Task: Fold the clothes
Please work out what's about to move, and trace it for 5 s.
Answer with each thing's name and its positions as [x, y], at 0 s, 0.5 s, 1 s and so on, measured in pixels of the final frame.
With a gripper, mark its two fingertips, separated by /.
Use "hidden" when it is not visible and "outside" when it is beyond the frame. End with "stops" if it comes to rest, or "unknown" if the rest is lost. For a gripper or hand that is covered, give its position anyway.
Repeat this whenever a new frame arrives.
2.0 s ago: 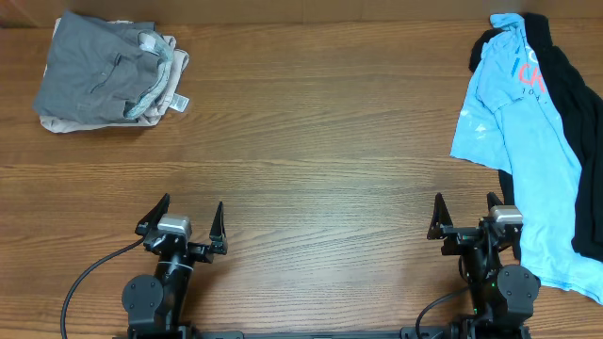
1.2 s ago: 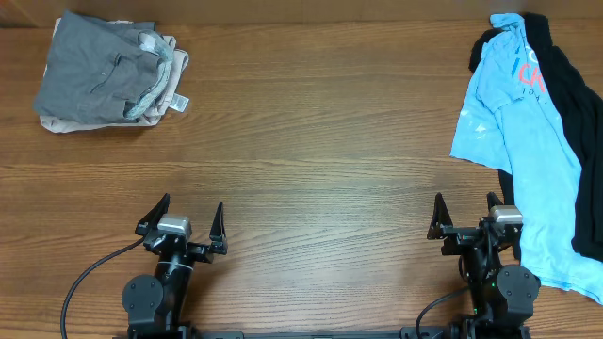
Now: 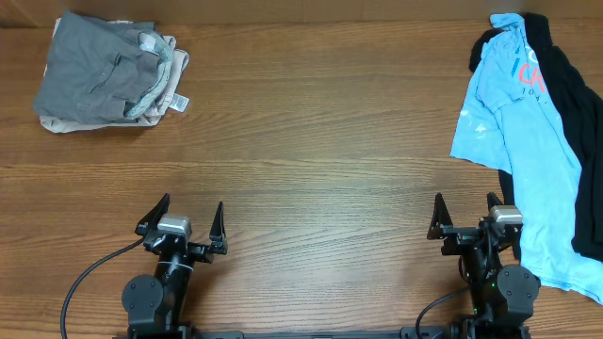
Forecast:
robot's left gripper: [170, 196]/[220, 203] [170, 196]/[220, 203] [170, 196]/[220, 203] [170, 196]/[220, 203] [170, 196]/[220, 203] [168, 193]/[222, 207] [162, 138]/[215, 147] [172, 80]/[224, 91] [196, 81]/[241, 88] [203, 91]/[245, 98] [210, 92]/[251, 100]
robot's right gripper: [439, 195]/[489, 194] [439, 195]/[489, 194] [439, 195]/[489, 194] [439, 195]/[489, 194] [439, 194]/[489, 193] [444, 186]/[499, 181] [455, 122]/[510, 121] [443, 85]/[491, 90] [494, 65]/[530, 83] [494, 71]/[525, 88] [508, 78]/[533, 96]

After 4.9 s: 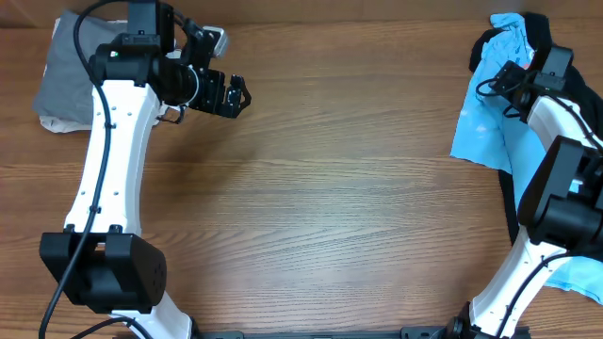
light blue T-shirt: [529, 155] [529, 155] [529, 155] [524, 163] [482, 160] [407, 186] [381, 195] stops
robot's left gripper: [208, 92]/[250, 99] [212, 90]/[254, 100] [212, 83]/[253, 93] [194, 51]/[232, 58] [143, 49]/[190, 52] [93, 56]/[145, 50] [78, 62]/[132, 53] [132, 79]/[176, 78] [209, 130]/[247, 132] [224, 188]/[255, 190] [235, 212]/[248, 210]
robot's right gripper: [505, 76]/[530, 93] [510, 89]/[524, 99] [517, 91]/[518, 91] [499, 47]/[499, 47] [325, 99]/[325, 99] [226, 147]/[227, 147] [182, 164]/[209, 146] [331, 105]/[376, 104] [440, 168]/[495, 192] [440, 182]/[492, 208] [431, 183]/[481, 208]

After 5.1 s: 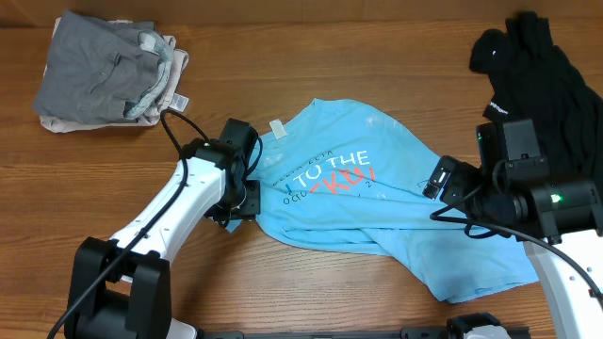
light blue T-shirt: [379, 196] [379, 196] [379, 196] [378, 195] [372, 193] [364, 190] [364, 190] [359, 188] [337, 176] [314, 176] [321, 173]
robot's left gripper: [234, 215]/[248, 214] [236, 215]/[253, 213] [239, 213]/[248, 213] [235, 214]/[236, 214] [221, 152]/[221, 152] [226, 118]/[227, 118] [226, 118]/[227, 118] [226, 118]/[227, 118] [208, 114]/[208, 114] [175, 113]/[175, 113] [198, 119]/[198, 119]
robot's right gripper: [431, 182]/[480, 207] [430, 178]/[479, 203] [430, 176]/[479, 201] [430, 175]/[479, 200] [426, 191]/[475, 216] [383, 250]/[425, 261] [360, 274]/[395, 282] [373, 280]/[383, 282] [403, 240]/[403, 240] [445, 219]/[445, 219] [431, 159]/[431, 159]

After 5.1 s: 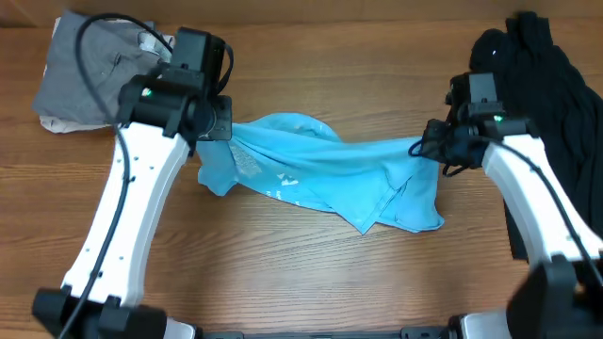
robot's left gripper: [202, 122]/[203, 122] [214, 121]/[214, 121] [215, 117]/[215, 117] [215, 114]/[216, 114] [215, 114]/[216, 114] [215, 118]/[215, 118] [212, 138]/[218, 139] [210, 146]/[232, 147] [242, 171]/[262, 175] [229, 164]/[249, 167] [228, 172]/[236, 174]
robot's right gripper: [434, 148]/[434, 148] [419, 151]/[450, 165] [348, 216]/[378, 225] [353, 215]/[376, 226] [359, 221]/[368, 225] [374, 214]/[374, 214] [450, 195]/[450, 195] [459, 184]/[459, 184] [465, 185]/[465, 185] stops

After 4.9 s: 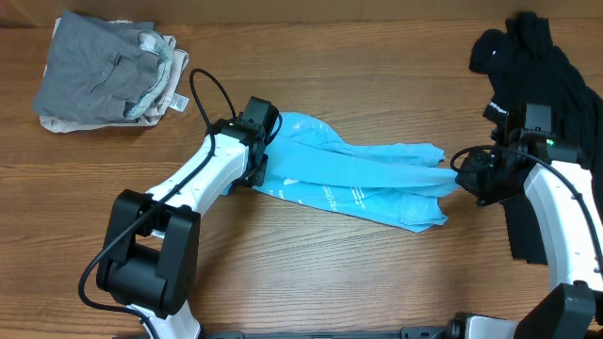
light blue T-shirt: [328, 170] [327, 166] [326, 161] [332, 159] [349, 160] [306, 243] [306, 207] [298, 279] [312, 258] [333, 184] [335, 165]
robot's left gripper: [229, 173]/[239, 175] [227, 177]/[227, 177] [202, 125]/[202, 125] [131, 53]/[132, 53] [40, 69]/[40, 69] outside outside outside [9, 114]/[9, 114] [155, 25]/[155, 25] [217, 5]/[217, 5]
robot's right gripper: [464, 184]/[464, 184] [464, 184]/[464, 184] [475, 169]/[475, 170] [560, 122]/[560, 122] outside outside outside outside outside [533, 92]/[533, 92] [448, 56]/[448, 56]

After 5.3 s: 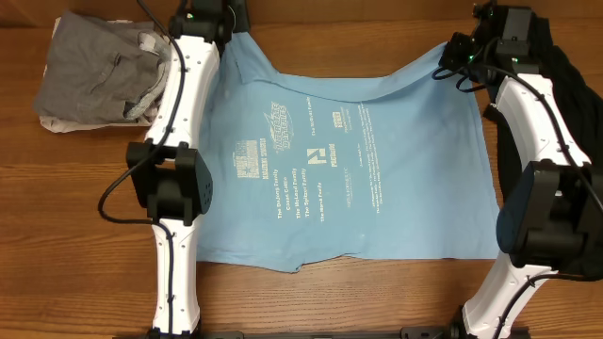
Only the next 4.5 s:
robot's left gripper: [227, 12]/[229, 12] [207, 35]/[248, 27] [179, 40]/[233, 32] [161, 82]/[219, 75] [156, 149]/[218, 139] [212, 219]/[253, 211] [238, 261]/[254, 256] [227, 265]/[245, 259] [232, 260]/[236, 259] [228, 249]/[228, 249]
robot's right gripper: [448, 50]/[448, 50] [435, 56]/[473, 71] [465, 64]/[511, 85] [491, 126]/[545, 154] [498, 196]/[548, 232] [461, 203]/[505, 237] [457, 194]/[500, 226] stops

